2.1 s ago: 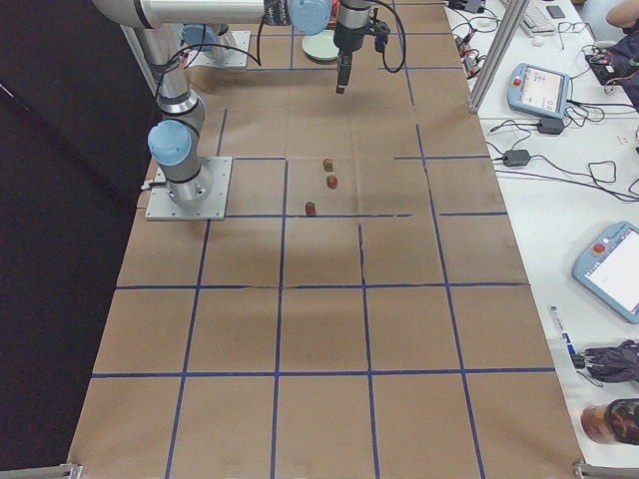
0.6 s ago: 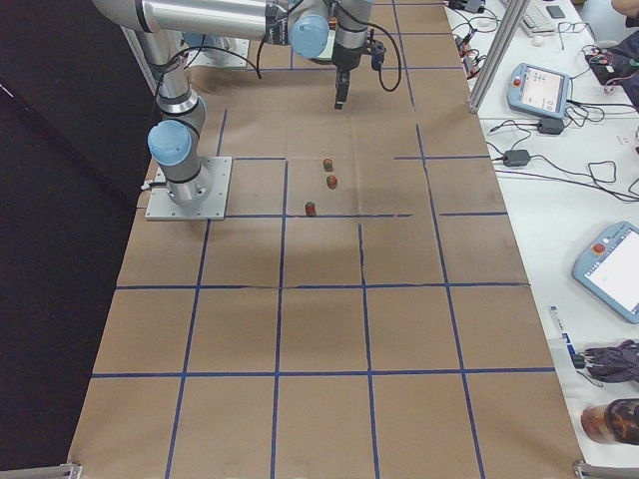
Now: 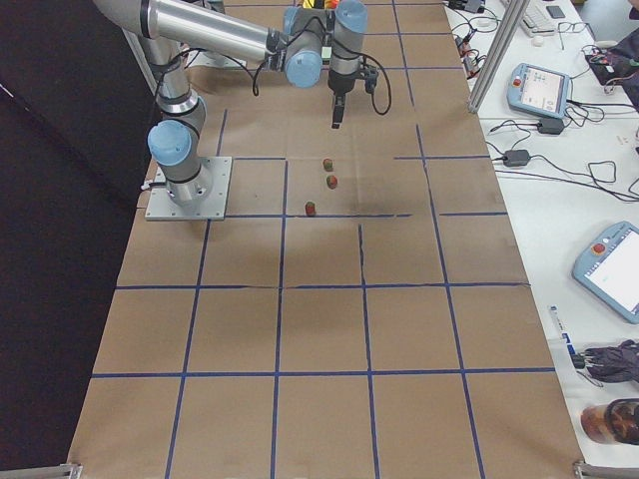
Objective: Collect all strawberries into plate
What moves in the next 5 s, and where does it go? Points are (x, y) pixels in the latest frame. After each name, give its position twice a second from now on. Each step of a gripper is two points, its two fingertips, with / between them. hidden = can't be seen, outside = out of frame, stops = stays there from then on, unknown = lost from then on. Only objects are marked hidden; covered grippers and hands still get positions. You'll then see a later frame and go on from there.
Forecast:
red strawberry: (327, 165) (327, 165) (327, 165) (327, 165) (328, 164) (332, 158) (337, 132) (341, 106) stops
robot's right gripper: (330, 127)/(329, 146) (330, 147)/(329, 166) (331, 153)/(331, 172) (328, 158)/(328, 171) (327, 161)/(327, 170) (333, 157)/(332, 165) (345, 127)/(345, 134) (342, 99)/(341, 106) (343, 97)/(342, 104) (350, 87)/(347, 104) (355, 92)/(354, 111)

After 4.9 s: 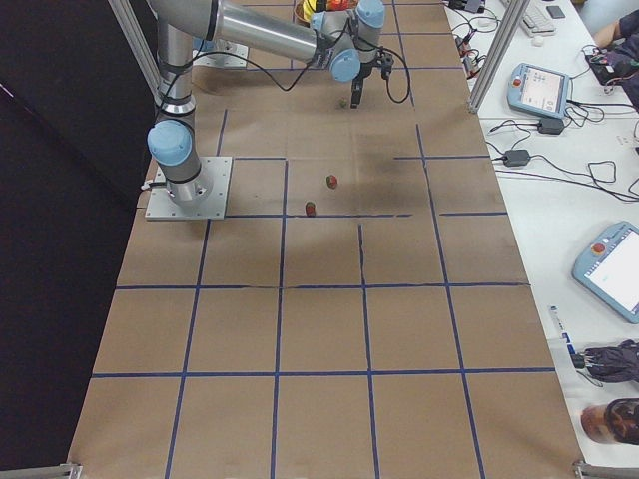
red strawberry: (342, 102) hidden hidden hidden hidden hidden hidden (330, 61) (313, 45) hidden hidden
red strawberry: (332, 182) (332, 182) (332, 182) (332, 182) (332, 182) (332, 182) (333, 181) (341, 169) (353, 144) (351, 126) (349, 109)
robot's left gripper: (323, 16)/(320, 28) (328, 35)/(329, 46) (338, 66)/(338, 77) (340, 83)/(339, 94) (343, 94)/(341, 106) (343, 100)/(342, 108) (346, 94)/(345, 99) (335, 60)/(333, 65) (314, 43)/(311, 49) (311, 39)/(308, 47) (314, 35)/(308, 47)
robot's right gripper: (355, 87)/(353, 106) (352, 109)/(353, 129) (338, 152)/(341, 173) (326, 167)/(327, 188) (329, 171)/(330, 191) (332, 174)/(333, 190) (333, 179)/(333, 188) (340, 176)/(340, 183) (356, 136)/(357, 142) (350, 103)/(350, 109) (349, 100)/(348, 106)

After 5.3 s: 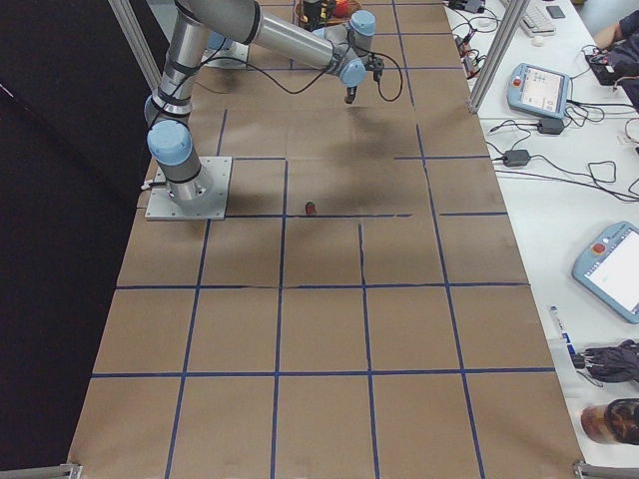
red strawberry: (348, 99) (334, 108) (330, 113) hidden hidden (329, 114) (331, 106) (332, 93) (332, 54) hidden hidden
red strawberry: (310, 209) (310, 209) (310, 209) (310, 209) (310, 209) (310, 209) (310, 209) (313, 208) (326, 202) (334, 173) (338, 135)
robot's left gripper: (316, 35)/(310, 47) (320, 39)/(316, 50) (323, 50)/(321, 60) (326, 74)/(324, 84) (336, 100)/(335, 110) (334, 106)/(333, 117) (333, 112)/(332, 116) (338, 95)/(337, 100) (340, 55)/(338, 59) (330, 36)/(328, 40) (325, 36)/(322, 41)
robot's right gripper: (350, 97)/(349, 103) (354, 89)/(353, 103) (362, 92)/(363, 111) (354, 137)/(359, 158) (335, 178)/(339, 201) (313, 192)/(314, 215) (312, 196)/(313, 218) (312, 202)/(313, 216) (323, 204)/(324, 212) (348, 168)/(349, 176) (345, 117)/(346, 124)

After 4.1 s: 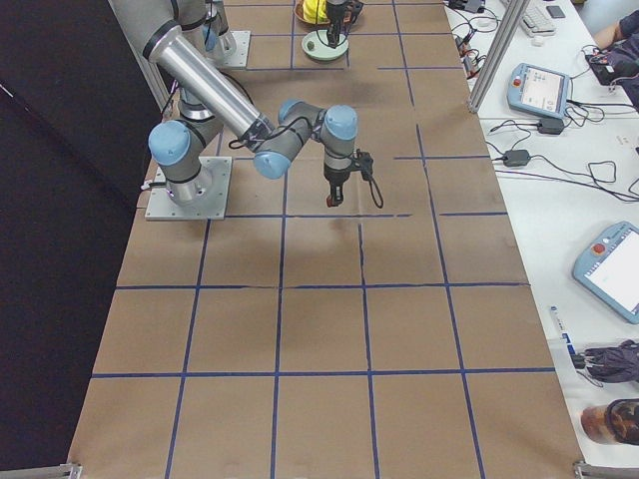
red strawberry: (332, 43) hidden hidden hidden hidden hidden hidden hidden (318, 45) stops
red strawberry: (330, 201) (335, 162) (340, 124) (340, 102) (336, 103) (334, 103) (334, 103) (334, 103) (334, 103) hidden hidden
robot's left gripper: (338, 47)/(335, 52) (329, 35)/(326, 39) (324, 37)/(322, 41) (326, 34)/(320, 44) (329, 35)/(322, 47) (328, 41)/(324, 54) (328, 56)/(328, 69) (332, 82)/(332, 95) (332, 94)/(330, 108) (334, 98)/(332, 108) (335, 100)/(334, 106)
robot's right gripper: (331, 200)/(332, 208) (350, 151)/(351, 158) (345, 109)/(345, 115) (349, 96)/(348, 102) (352, 91)/(350, 104) (360, 82)/(358, 100) (346, 78)/(346, 98) (333, 77)/(333, 97) (338, 74)/(338, 94) stops

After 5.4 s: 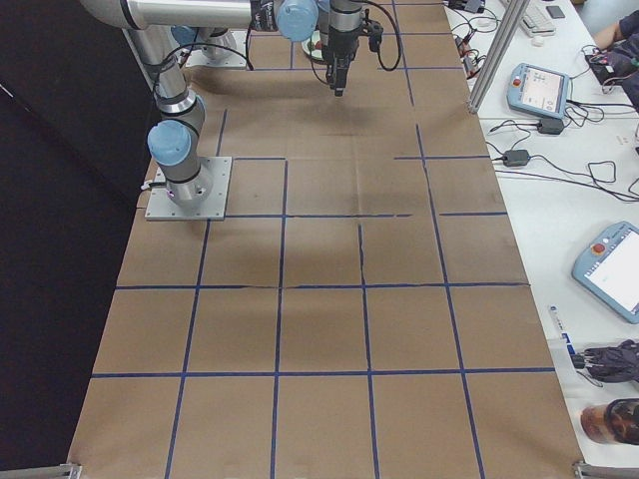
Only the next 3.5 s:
robot's left gripper: (335, 84)/(334, 90) (322, 46)/(319, 52) (315, 39)/(312, 44) (318, 37)/(313, 46) (323, 32)/(317, 45) (323, 21)/(320, 34) outside outside

